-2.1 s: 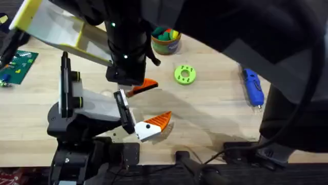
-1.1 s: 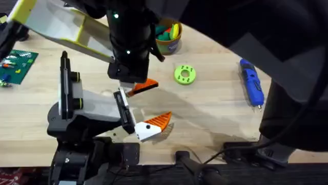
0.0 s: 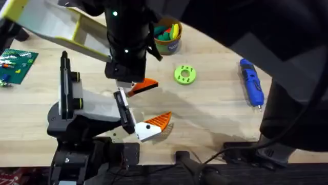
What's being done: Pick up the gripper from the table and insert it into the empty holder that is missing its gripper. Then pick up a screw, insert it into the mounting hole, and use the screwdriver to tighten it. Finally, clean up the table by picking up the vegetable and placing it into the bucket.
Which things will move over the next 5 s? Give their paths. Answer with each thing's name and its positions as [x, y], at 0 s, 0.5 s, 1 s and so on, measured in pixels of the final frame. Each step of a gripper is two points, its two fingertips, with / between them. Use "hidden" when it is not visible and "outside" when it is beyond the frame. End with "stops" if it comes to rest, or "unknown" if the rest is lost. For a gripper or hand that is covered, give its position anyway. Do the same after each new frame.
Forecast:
robot's right gripper: [127, 77]/[127, 77] [127, 74]/[127, 74] [124, 74]/[124, 74] [128, 73]/[128, 73] [131, 71]/[131, 71] [128, 75]/[128, 75] [130, 78]/[130, 78] stops

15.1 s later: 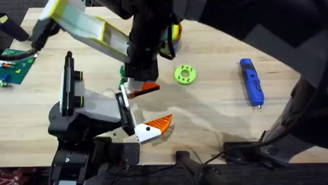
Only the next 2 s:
robot's right gripper: [133, 85]/[133, 85] [134, 85]/[134, 85] [136, 102]/[136, 74] [139, 92]/[139, 62] [154, 86]/[154, 52]

